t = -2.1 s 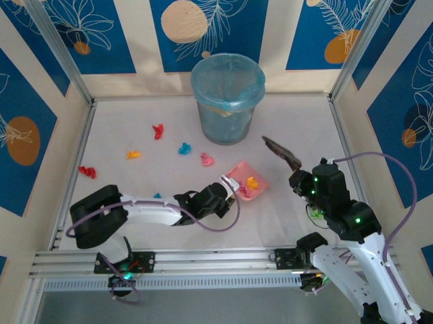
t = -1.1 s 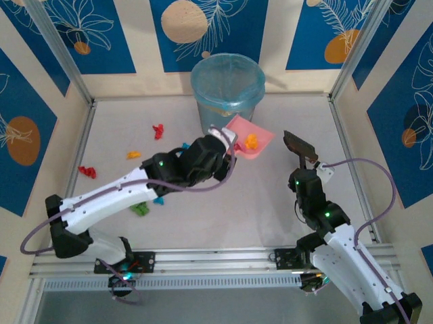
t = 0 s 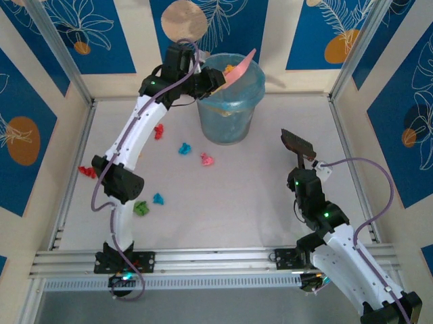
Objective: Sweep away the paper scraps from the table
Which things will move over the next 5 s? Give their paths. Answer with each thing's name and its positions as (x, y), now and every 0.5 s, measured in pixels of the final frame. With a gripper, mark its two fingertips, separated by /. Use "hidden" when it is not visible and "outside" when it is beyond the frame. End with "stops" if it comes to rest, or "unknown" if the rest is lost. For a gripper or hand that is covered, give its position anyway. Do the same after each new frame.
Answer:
pink dustpan: (237, 72) (237, 62) (237, 59) (234, 64) (238, 128) (241, 165) (243, 192) (250, 209) (261, 209) stops
dark brown hand brush: (299, 150) (299, 149) (299, 149) (300, 149) (304, 151) (311, 164) (319, 179) (322, 191) (313, 196) (285, 194) (268, 184)
yellow paper scrap: (230, 70) (231, 100) hidden hidden hidden hidden hidden hidden hidden hidden hidden
green paper scrap: hidden hidden hidden hidden hidden hidden hidden (317, 209) hidden hidden (265, 203)
robot's left gripper: (223, 86)/(227, 82) (225, 78)/(227, 74) (225, 81)/(226, 76) (220, 84)/(221, 79) (220, 150)/(223, 149) (213, 204)/(218, 207) (221, 215)/(225, 218) (240, 212)/(243, 216) (241, 215)/(244, 219) stops
robot's right gripper: (298, 170)/(304, 174) (298, 169)/(304, 173) (298, 169)/(304, 173) (298, 169)/(305, 173) (302, 172)/(308, 176) (305, 174)/(311, 178) (324, 172)/(329, 178) (331, 198)/(335, 206) (312, 204)/(315, 211) (280, 197)/(285, 204) (263, 198)/(268, 205)

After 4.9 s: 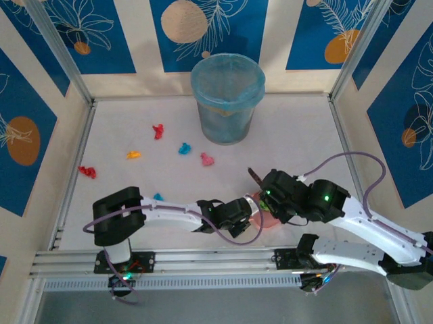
pink dustpan: (262, 210) (262, 208) (256, 203) (250, 197) (244, 187) (243, 160) (243, 114) (249, 82) (253, 72) (250, 65) (246, 59)
dark brown hand brush: (265, 187) (284, 172) (285, 164) (284, 157) (284, 151) (285, 149) (282, 148) (279, 147) stops
green paper scrap: (265, 205) (262, 199) (257, 195) (252, 191) (246, 184) (241, 164) (235, 118) (239, 82) (241, 70) hidden hidden
robot's left gripper: (243, 218)/(246, 222) (241, 215)/(245, 219) (238, 214)/(241, 219) (230, 212)/(234, 217) (224, 204)/(229, 208) (222, 184)/(228, 187) (223, 134)/(229, 135) (235, 90)/(240, 88) (240, 82)/(243, 78) (239, 86)/(241, 81) (237, 79)/(238, 74)
robot's right gripper: (264, 197)/(269, 203) (282, 191)/(286, 198) (304, 181)/(310, 186) (286, 176)/(293, 179) (281, 173)/(288, 175) (284, 173)/(290, 176) (280, 174)/(286, 176) stops

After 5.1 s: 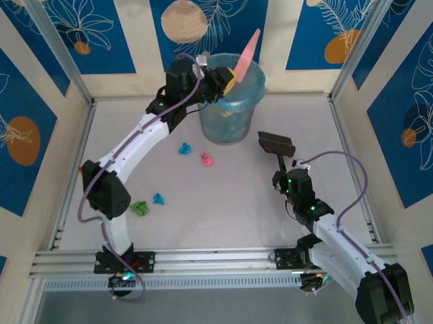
pink dustpan: (246, 58) (237, 93) (216, 168) (203, 191) (204, 198) (203, 197) (202, 194) (198, 189) stops
dark brown hand brush: (278, 148) (279, 146) (277, 146) (268, 147) (262, 145) (243, 152) (221, 160) (214, 160) (202, 176) (219, 173) (265, 147)
pink paper scrap: (207, 159) (207, 159) (207, 159) (207, 159) (207, 159) (207, 159) (207, 159) (207, 160) (200, 183) (202, 192) (202, 191)
robot's left gripper: (234, 80)/(236, 75) (216, 118)/(219, 117) (195, 184)/(200, 186) (185, 206)/(190, 208) (187, 209)/(191, 212) (192, 209)/(197, 213) (189, 206)/(194, 209) (183, 202)/(188, 204) stops
robot's right gripper: (279, 173)/(285, 175) (280, 172)/(286, 174) (279, 173)/(285, 175) (275, 174)/(280, 176) (272, 169)/(278, 171) (242, 186)/(250, 186) (229, 180)/(236, 179) (224, 171)/(231, 171) (218, 189)/(225, 187) (235, 192)/(242, 191) (282, 172)/(289, 174)

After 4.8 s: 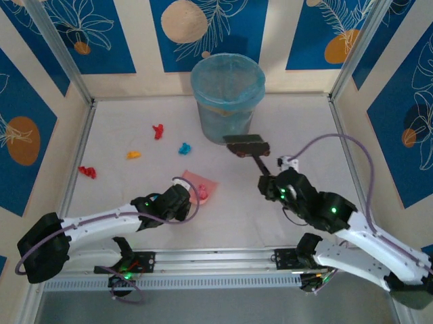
pink dustpan: (196, 188) (195, 188) (193, 186) (199, 159) (206, 131) (221, 103) (242, 75) (244, 76) (241, 58) (237, 58) (232, 69)
dark brown hand brush: (250, 151) (289, 142) (277, 153) (275, 152) stops
pink paper scrap: (202, 192) (202, 191) (200, 188) (198, 161) (196, 134) (209, 106) (233, 76) hidden hidden hidden hidden
robot's left gripper: (181, 202)/(186, 204) (180, 202)/(185, 204) (178, 200)/(183, 202) (175, 197)/(181, 199) (180, 162)/(186, 164) (208, 112)/(215, 114) (227, 88)/(232, 86) (232, 91)/(235, 87) (230, 79)/(231, 74) (228, 78)/(228, 73) (219, 97)/(221, 94)
robot's right gripper: (262, 177)/(269, 178) (286, 170)/(292, 173) (276, 173)/(283, 176) stops

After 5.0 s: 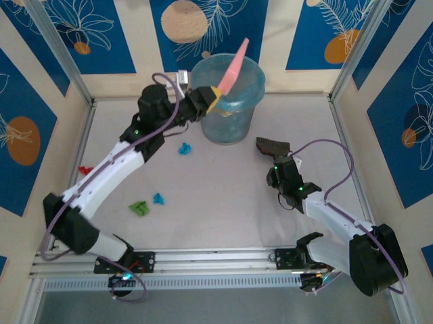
pink dustpan: (232, 69) (229, 155) (196, 195) (189, 193) (187, 195) (186, 195) (185, 195) (184, 194) (185, 194) (186, 194) (189, 194)
dark brown hand brush: (273, 151) (276, 152) (279, 147) (266, 134) (239, 137) (188, 156) (181, 147) (182, 153) (196, 167) (210, 171) (214, 169)
blue paper scrap: (185, 148) (185, 148) (185, 148) (185, 148) (185, 148) (185, 148) (185, 148) hidden hidden (202, 176) (202, 176)
robot's left gripper: (219, 96)/(221, 93) (208, 174)/(213, 175) (181, 209)/(186, 212) (174, 208)/(180, 210) (174, 210)/(179, 213) (174, 210)/(179, 212) (172, 210)/(177, 212) (172, 210)/(178, 211) (173, 210)/(179, 211) (174, 210)/(179, 211) (177, 210)/(182, 211)
robot's right gripper: (274, 173)/(280, 175) (276, 173)/(282, 176) (279, 173)/(285, 175) (277, 167)/(282, 168) (262, 171)/(266, 172) (209, 177)/(215, 176) (191, 162)/(198, 161) (196, 170)/(202, 169) (215, 188)/(221, 188) (227, 191)/(233, 191) (228, 186)/(235, 188)

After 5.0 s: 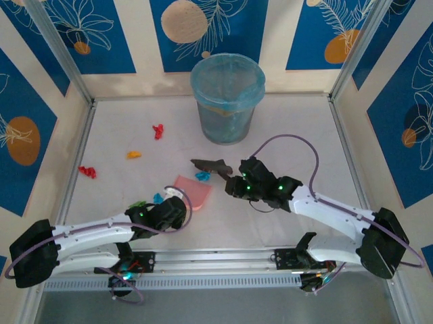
pink dustpan: (189, 194) (190, 193) (192, 193) (194, 193) (197, 186) (210, 156) (229, 116) (236, 95) (243, 74) (242, 61) (237, 54)
dark brown hand brush: (214, 169) (198, 185) (233, 170) (268, 155) (287, 150) (283, 156) (279, 155) (277, 153) (275, 152) stops
blue paper scrap: (202, 176) (192, 189) (193, 188) (195, 186) (196, 179) (205, 154) (220, 121) (226, 101) (232, 80) hidden hidden
robot's left gripper: (177, 210)/(182, 211) (178, 210)/(183, 211) (178, 209)/(183, 210) (177, 208)/(182, 210) (180, 207)/(185, 209) (189, 178)/(195, 180) (217, 118)/(224, 119) (232, 86)/(237, 83) (235, 94)/(237, 90) (234, 77)/(234, 73) (229, 79)/(229, 75)
robot's right gripper: (228, 186)/(234, 188) (220, 199)/(225, 201) (247, 190)/(252, 191) (284, 181)/(290, 183) (285, 176)/(292, 179) (279, 177)/(285, 180) (276, 177)/(282, 180) (274, 175)/(280, 178) stops

